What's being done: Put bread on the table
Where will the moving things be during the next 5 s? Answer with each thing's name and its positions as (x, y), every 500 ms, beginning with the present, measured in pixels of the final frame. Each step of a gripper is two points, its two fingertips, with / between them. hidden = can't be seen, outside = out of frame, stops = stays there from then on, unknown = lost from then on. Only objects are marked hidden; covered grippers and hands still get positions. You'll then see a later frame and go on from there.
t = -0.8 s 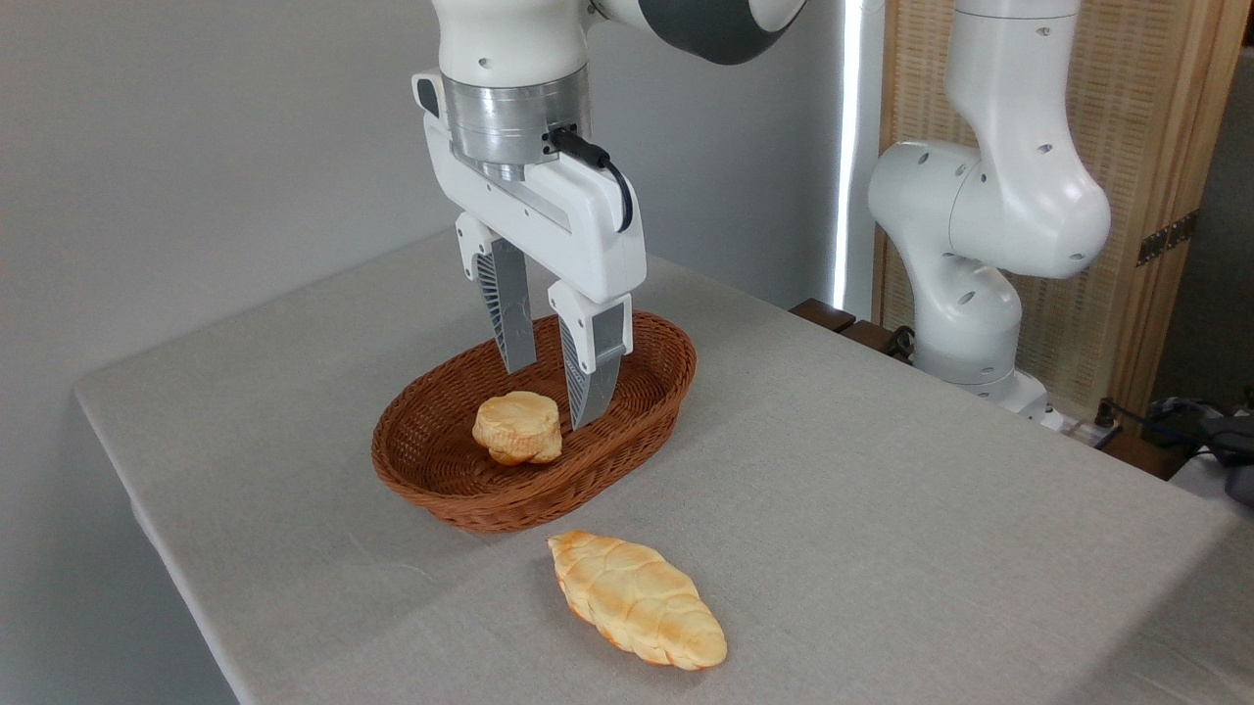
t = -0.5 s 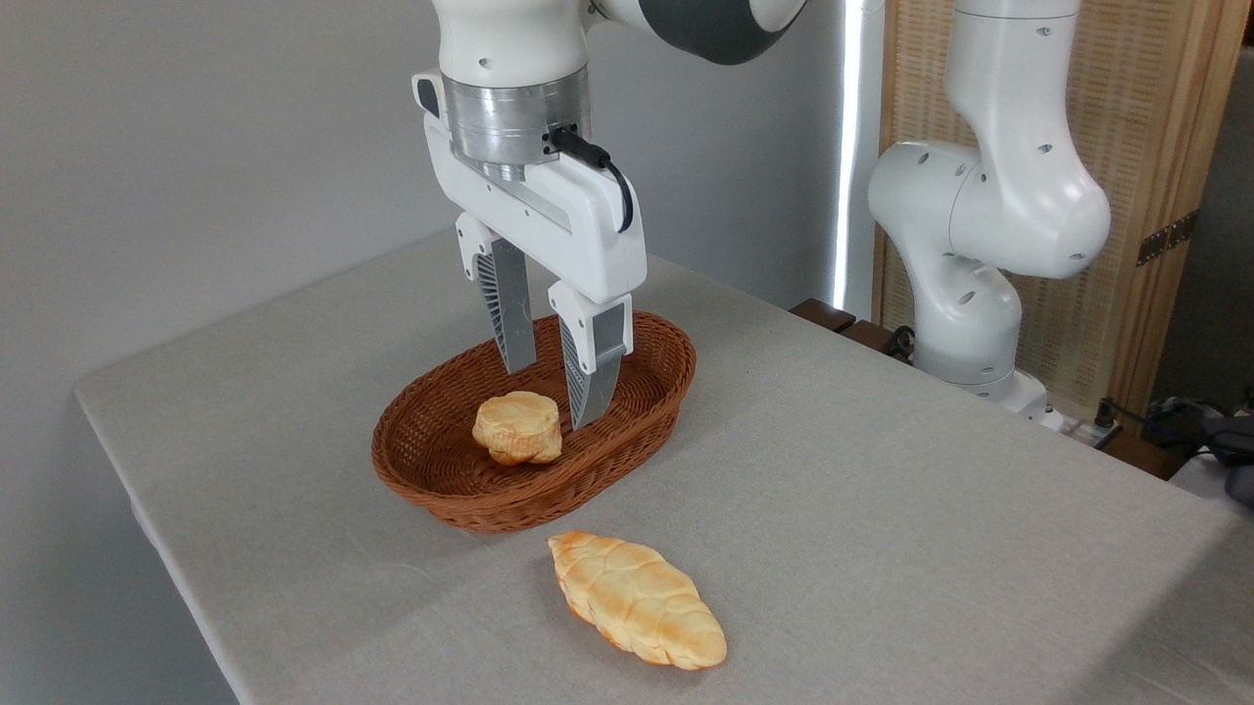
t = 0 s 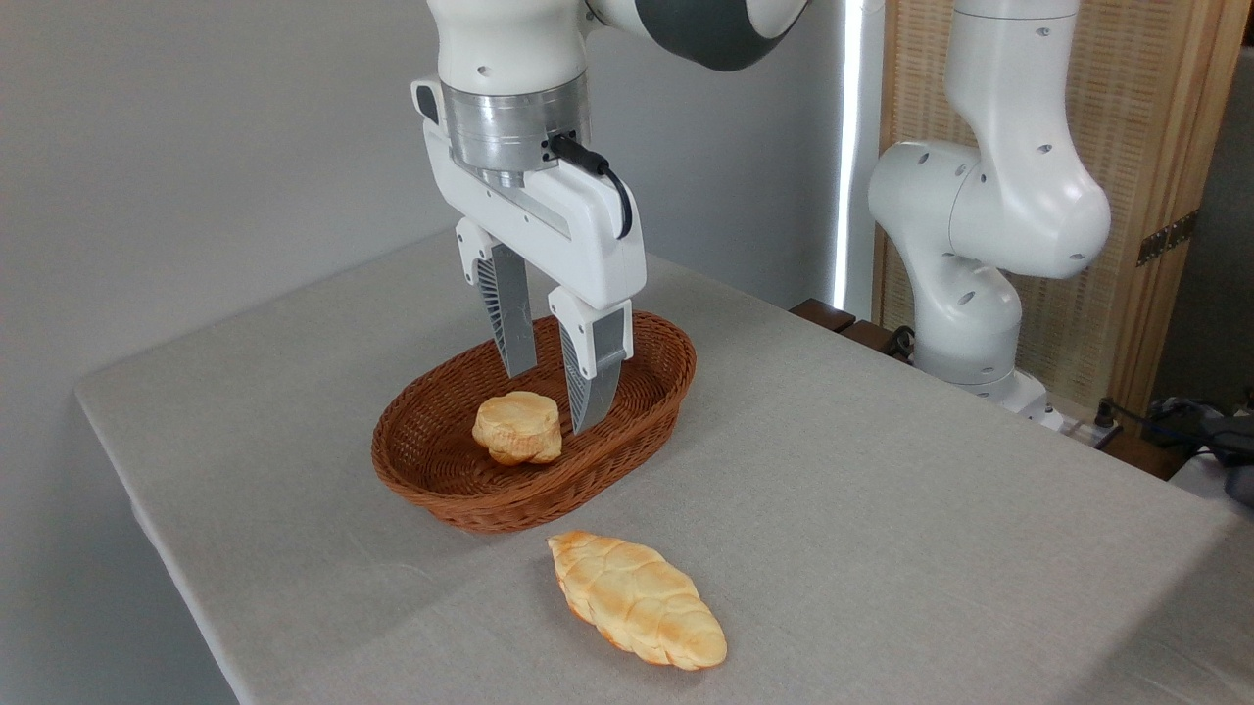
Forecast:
round bread roll: (517, 427) (517, 427) (517, 427) (517, 427) (518, 427) (520, 428) (511, 426) (503, 423) (570, 437) (654, 459) (703, 504)
robot gripper: (517, 376)/(580, 433) (504, 364)/(534, 418) (498, 356)/(499, 409) (515, 368)/(504, 428) (520, 394)/(503, 449) (519, 402)/(501, 457) (510, 403)/(498, 448) (501, 405)/(494, 440) (556, 418)/(569, 454) (628, 440)/(660, 480) (668, 462)/(710, 515)

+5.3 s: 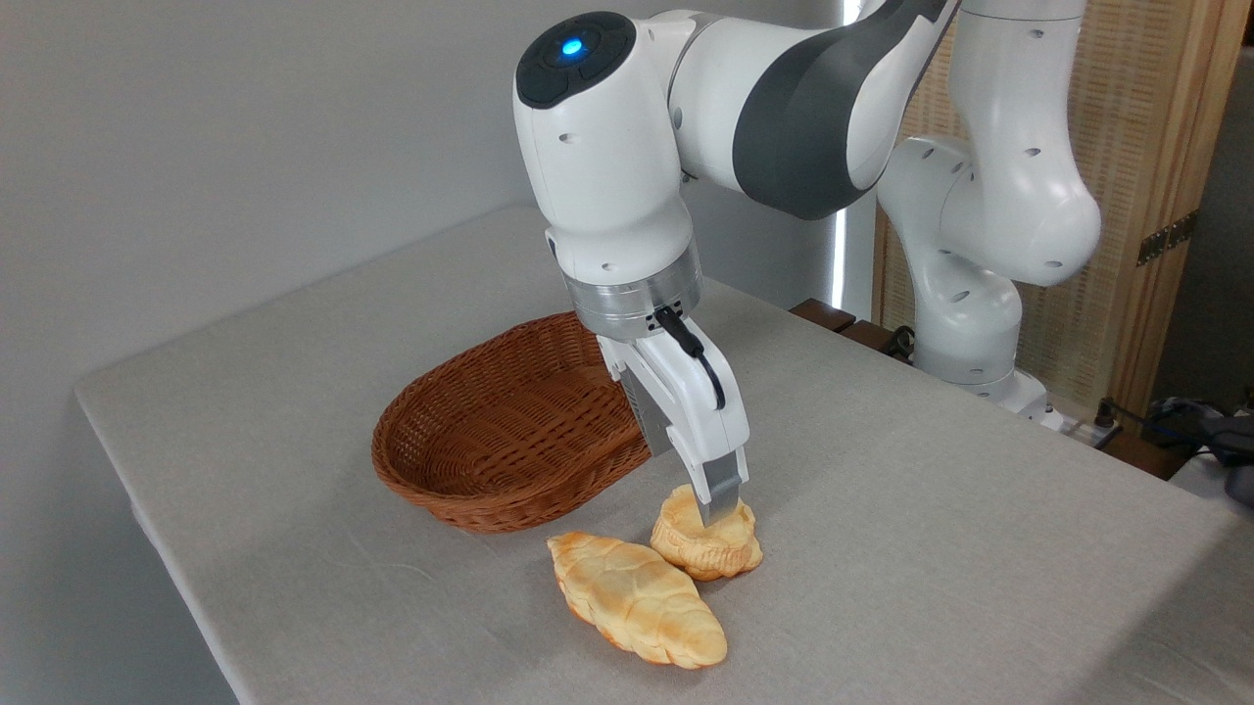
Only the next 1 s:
robot gripper: (662, 452)/(715, 523) (588, 407)/(631, 474) (507, 394)/(566, 446)

